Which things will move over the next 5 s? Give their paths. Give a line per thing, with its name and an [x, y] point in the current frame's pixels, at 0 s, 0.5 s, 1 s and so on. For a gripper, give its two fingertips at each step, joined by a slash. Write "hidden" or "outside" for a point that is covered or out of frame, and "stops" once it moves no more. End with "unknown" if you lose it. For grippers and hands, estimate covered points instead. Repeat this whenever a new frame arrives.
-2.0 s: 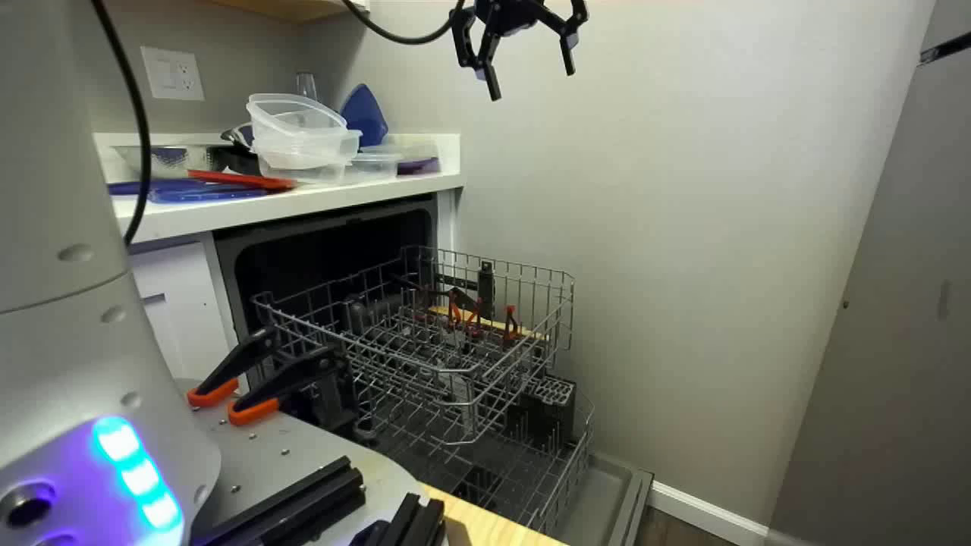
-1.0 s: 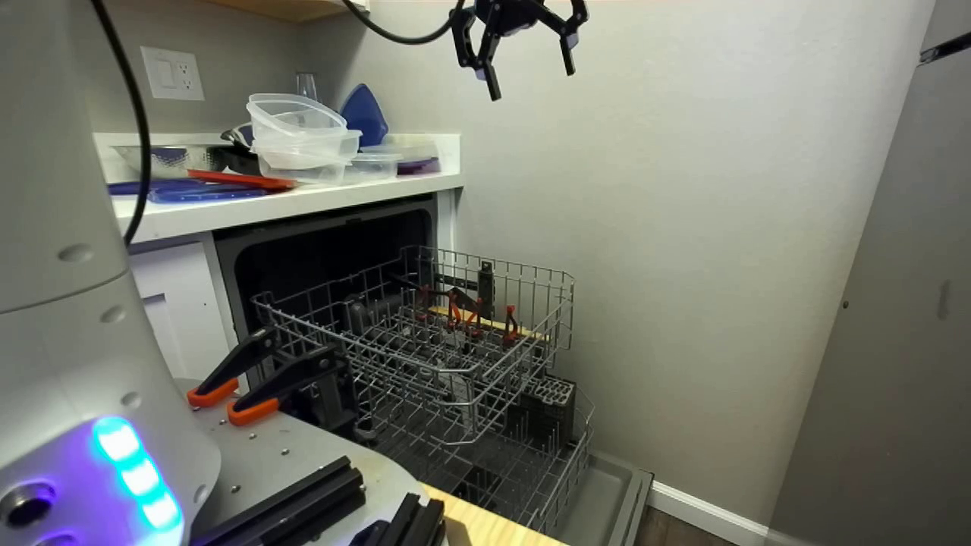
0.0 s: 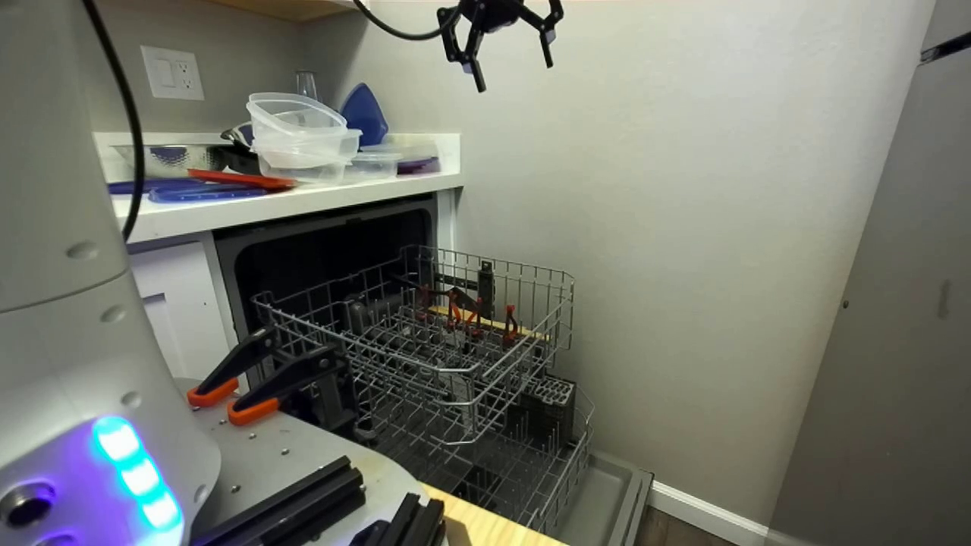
gripper: [547, 68]/[486, 92] [535, 91]/[479, 110] [530, 108]/[477, 125] [480, 94]/[437, 110] [432, 100]/[398, 112] [395, 107]/[366, 117] [374, 111]/[348, 119] [368, 111]/[342, 113] [354, 100]/[328, 99] [335, 106]/[308, 104] [327, 110]/[311, 109]

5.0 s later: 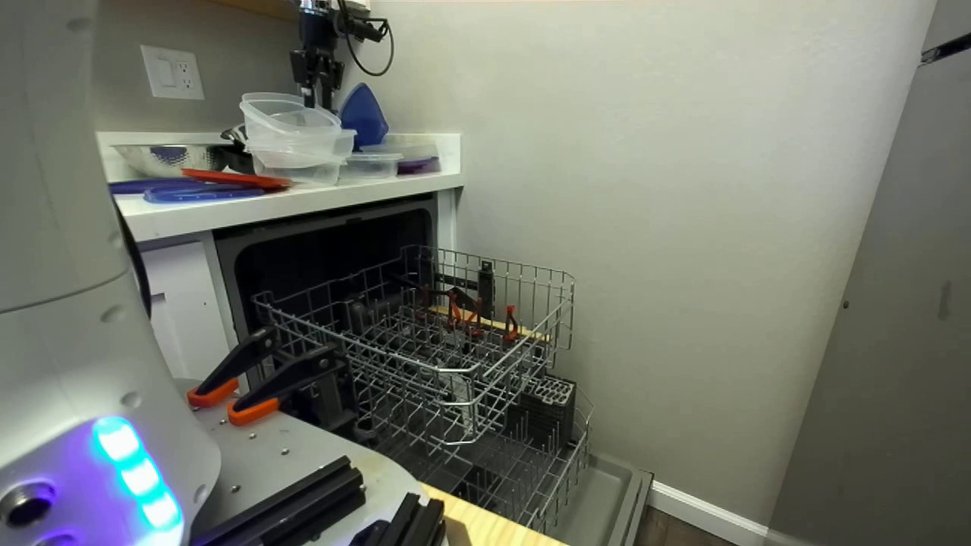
clear plastic container: [291, 124] [291, 123] [298, 119] [313, 100] [341, 85] [385, 88] [406, 125] [404, 145] [408, 148] [412, 151] [436, 167]
gripper: [327, 110]/[311, 109] [316, 113]/[315, 113] [318, 112]/[317, 112] [339, 86]/[338, 86] [372, 70]/[370, 70] [417, 65]/[416, 65] [443, 113]/[442, 113] [432, 134]/[430, 134] [426, 138]/[424, 138] [445, 138]/[443, 138] [484, 143]/[482, 143]

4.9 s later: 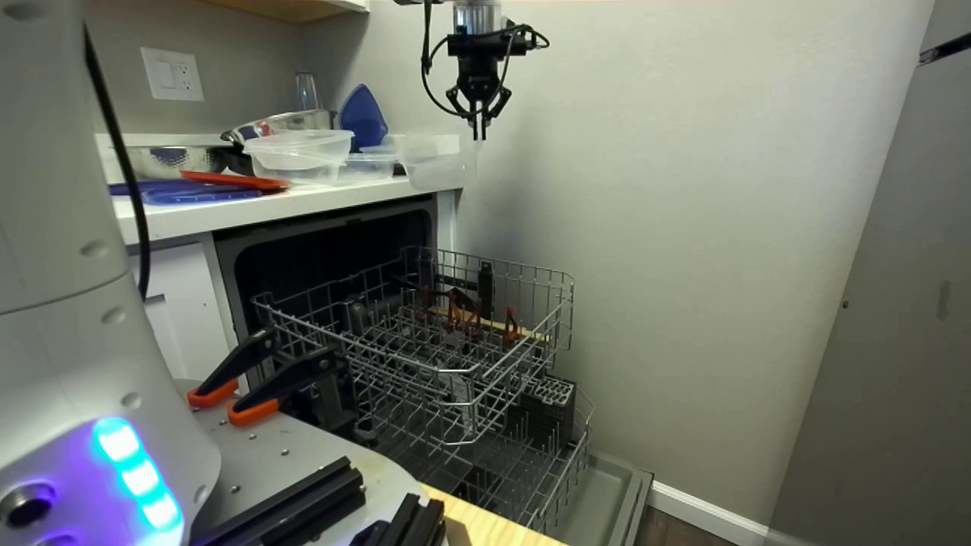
clear plastic container: [437, 161] [435, 182] [446, 190] [470, 183] [491, 175] [493, 174] [471, 189] [435, 208] [410, 220] [437, 216] [467, 222]
gripper: [480, 139]/[479, 139] [474, 159]/[472, 159] [472, 157]/[471, 158] [481, 151]/[479, 152] [502, 139]/[501, 140] [503, 138]/[502, 140] [497, 145]/[496, 146] [444, 175]/[443, 176] [415, 183]/[414, 184] [440, 177]/[439, 178] [473, 185]/[472, 186]

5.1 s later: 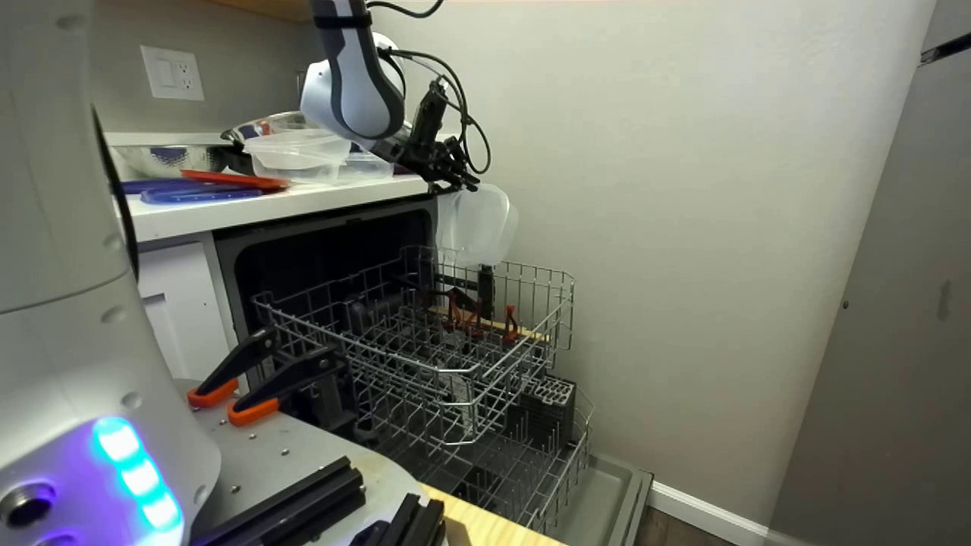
clear plastic container: [475, 224] [470, 227] [472, 231] [478, 236] [475, 246] [466, 254] [466, 272] [469, 276] [472, 268] [475, 277] [479, 285]
gripper: [476, 185]/[475, 186] [466, 190]/[466, 192] [467, 190]/[467, 192] [480, 195]/[480, 197] [473, 204]/[473, 205] [457, 210]/[457, 211] [454, 231]/[454, 233] [455, 239]/[456, 241] [457, 230]/[457, 231] [461, 238]/[462, 240] [467, 247]/[468, 248]

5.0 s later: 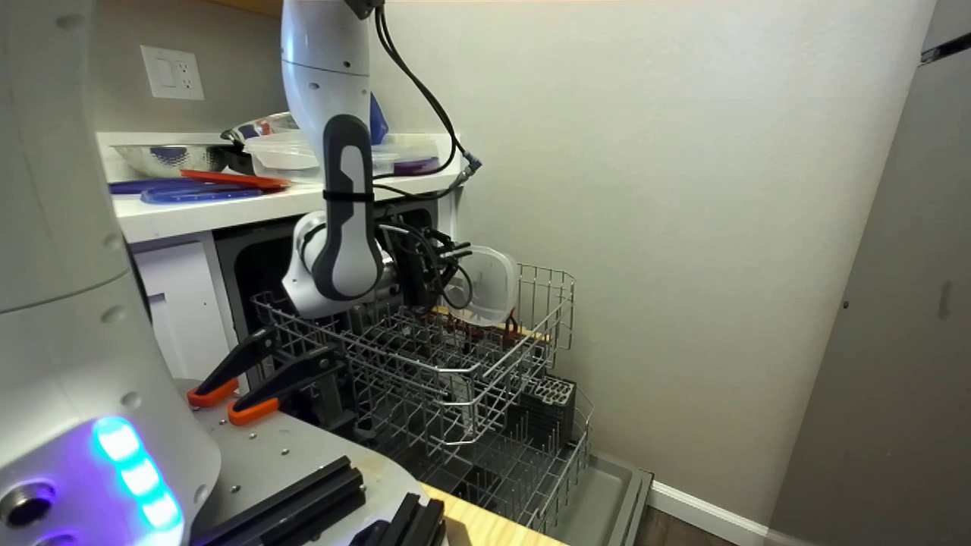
clear plastic container: [479, 285] [479, 288] [469, 295] stops
gripper: [467, 247]/[468, 248] [470, 248]/[471, 250] [465, 238]/[470, 261] [461, 237]/[467, 276] [476, 226]/[479, 265] [503, 216]/[496, 255] [500, 210]/[484, 246] [512, 217]/[488, 248] [513, 233]/[485, 258] [503, 240]/[473, 261] [499, 258]/[465, 273]

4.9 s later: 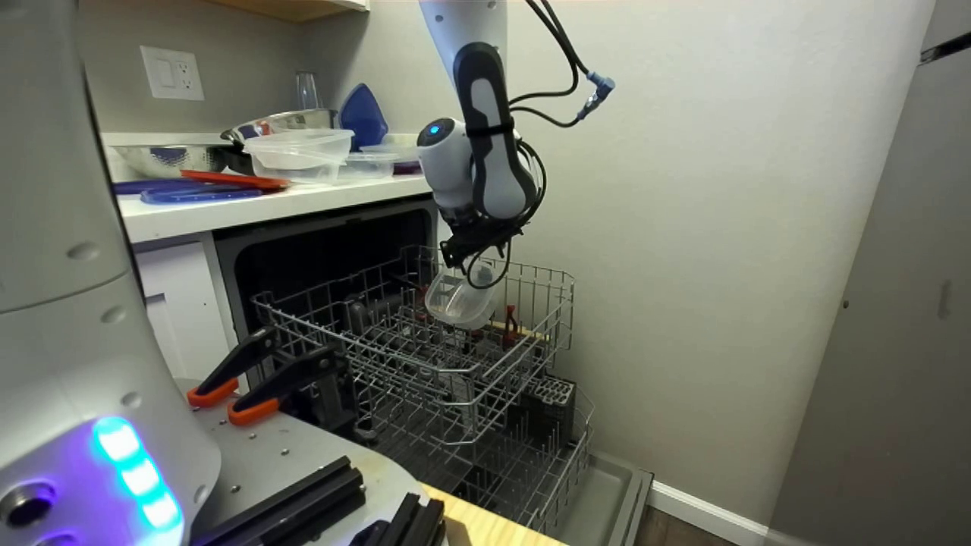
gripper: [500, 257]/[466, 272] [495, 257]/[461, 271] [491, 253]/[458, 269] [491, 253]/[458, 269] [491, 253]/[458, 269] [490, 253]/[457, 270] [474, 263]/[442, 280] [466, 263]/[436, 281] [465, 242]/[435, 260] [465, 243]/[435, 261] [460, 224]/[429, 240]

